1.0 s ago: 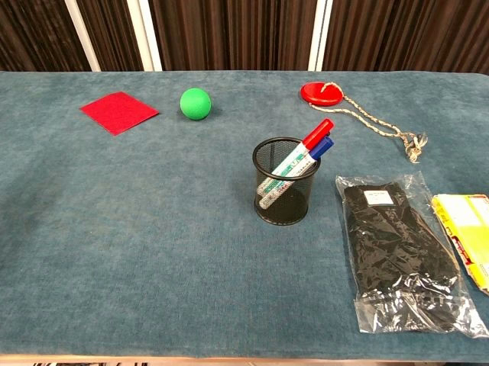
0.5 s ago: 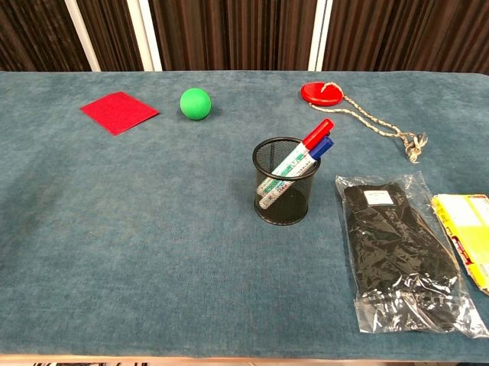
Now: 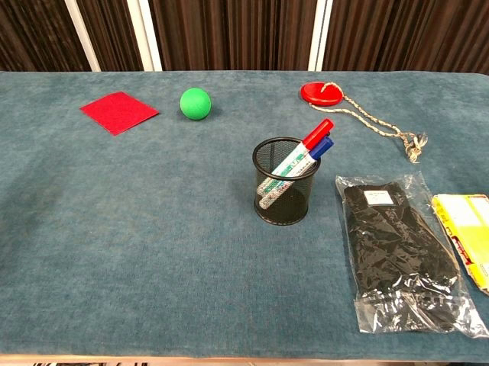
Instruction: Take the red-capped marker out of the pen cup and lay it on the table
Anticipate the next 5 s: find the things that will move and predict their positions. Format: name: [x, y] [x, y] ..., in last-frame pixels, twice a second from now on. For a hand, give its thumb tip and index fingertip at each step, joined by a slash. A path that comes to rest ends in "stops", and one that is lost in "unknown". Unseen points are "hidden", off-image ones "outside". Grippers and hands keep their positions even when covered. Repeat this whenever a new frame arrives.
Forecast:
red-capped marker: [295, 157] [295, 157] [295, 157] [295, 157] [295, 157] [295, 157] [295, 157] [295, 157] [295, 157] [296, 156] [318, 114]
five-fingered robot hand: outside outside [487, 111]/[452, 37] [447, 114]/[405, 51] [365, 118]/[335, 85] [322, 130]/[303, 107] [319, 127]/[305, 112] [322, 133]/[312, 121] [321, 134]/[313, 124] [324, 133]/[319, 125] [344, 82]/[339, 70]

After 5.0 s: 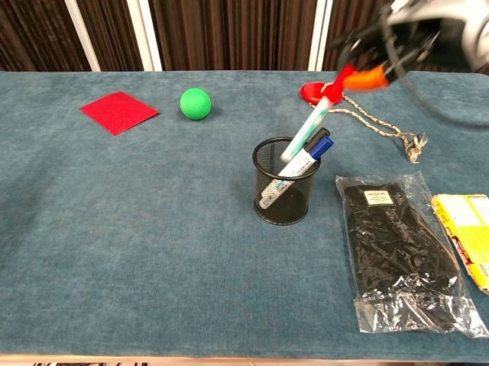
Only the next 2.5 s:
red-capped marker: [318, 114] [373, 61] [345, 109] [325, 120] [355, 162] [377, 157]
five-fingered robot hand: [344, 82]/[339, 70] [397, 24]/[396, 11] [358, 79]/[356, 67] [335, 98]/[332, 87] [349, 80]/[338, 48] outside

